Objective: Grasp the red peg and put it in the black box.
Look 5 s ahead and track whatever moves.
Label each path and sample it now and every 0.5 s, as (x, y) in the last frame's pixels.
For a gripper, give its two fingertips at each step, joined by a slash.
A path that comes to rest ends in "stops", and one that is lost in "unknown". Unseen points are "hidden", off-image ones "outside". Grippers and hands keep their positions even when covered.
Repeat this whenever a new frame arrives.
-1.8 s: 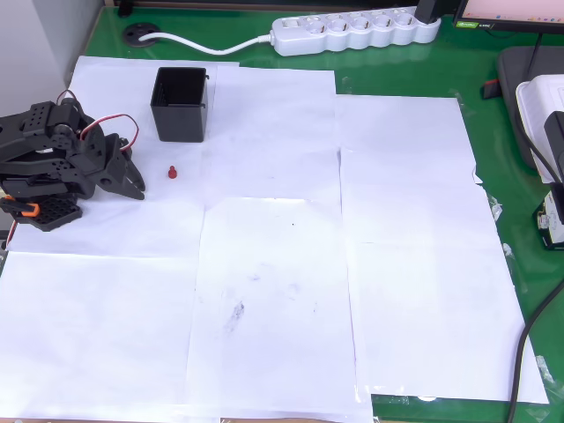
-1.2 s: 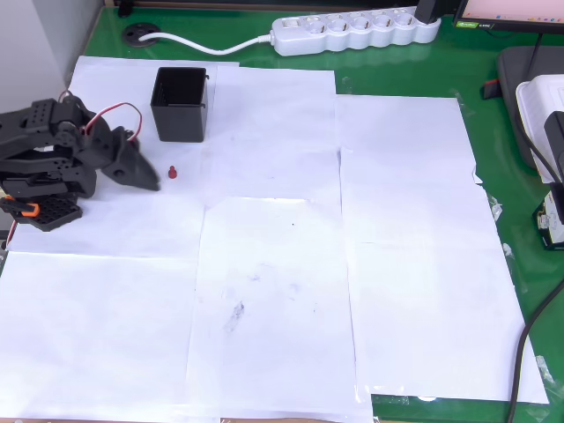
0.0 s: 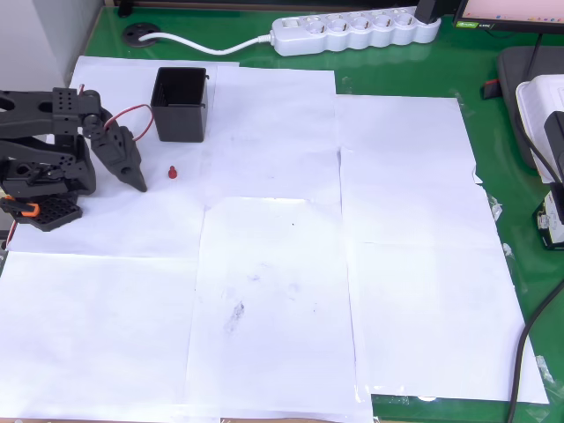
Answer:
red peg: (173, 172) (175, 174) (178, 176) (181, 178) (183, 179) (183, 180) (188, 177) (201, 172) (231, 168) (248, 167) (250, 167)
black robot gripper: (145, 190)/(144, 183) (155, 187)/(154, 180) (165, 183)/(164, 176) (175, 180)/(174, 173) (176, 182)/(174, 175) (175, 185)/(173, 177) (184, 184)/(182, 176) (200, 180)/(198, 172) (229, 175)/(227, 168) (243, 175)/(239, 168) (219, 182)/(217, 174)

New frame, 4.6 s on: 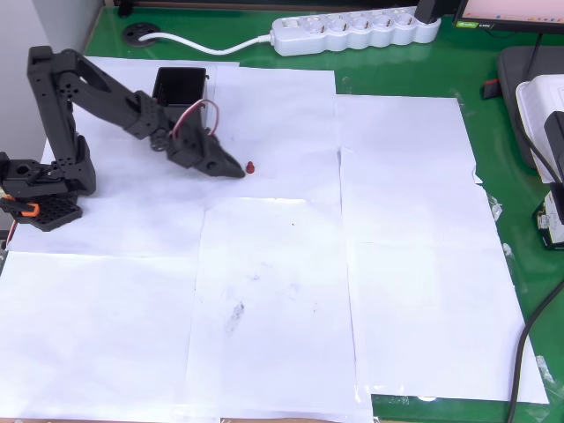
black robot gripper: (244, 175)/(241, 168) (212, 183)/(211, 175) (223, 182)/(220, 168) (234, 180)/(229, 161) (245, 178)/(238, 153) (247, 178)/(240, 153) (250, 177)/(243, 153) (251, 177)/(244, 152) (252, 177)/(245, 152) (254, 176)/(246, 152) (253, 171)/(248, 155)

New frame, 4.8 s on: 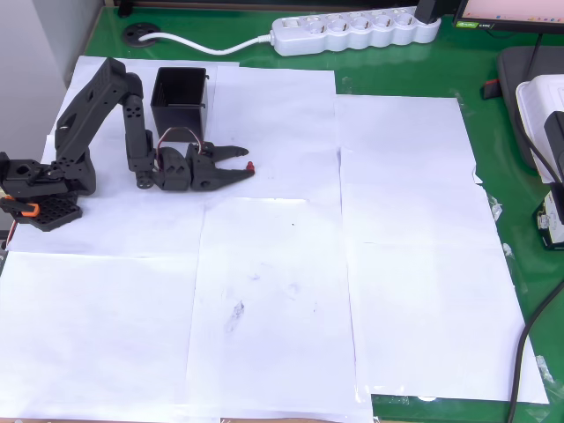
red peg: (250, 167) (249, 165) (262, 120) (275, 75) (240, 8) (191, 33) (183, 63) (181, 71) (184, 86) hidden hidden
black robot gripper: (254, 172)/(248, 152) (253, 170)/(248, 161) (265, 126)/(260, 116) (276, 81)/(272, 72) (242, 15)/(238, 6) (191, 41)/(188, 33) (180, 71)/(179, 63) (176, 79)/(177, 71) (179, 92)/(179, 84) (178, 97)/(177, 83) (178, 98)/(177, 84)

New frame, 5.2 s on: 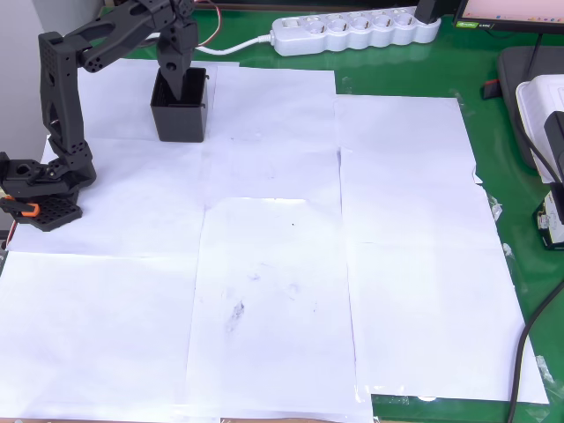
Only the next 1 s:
black robot gripper: (178, 99)/(177, 85) (186, 52)/(185, 39) (128, 163)/(129, 152)

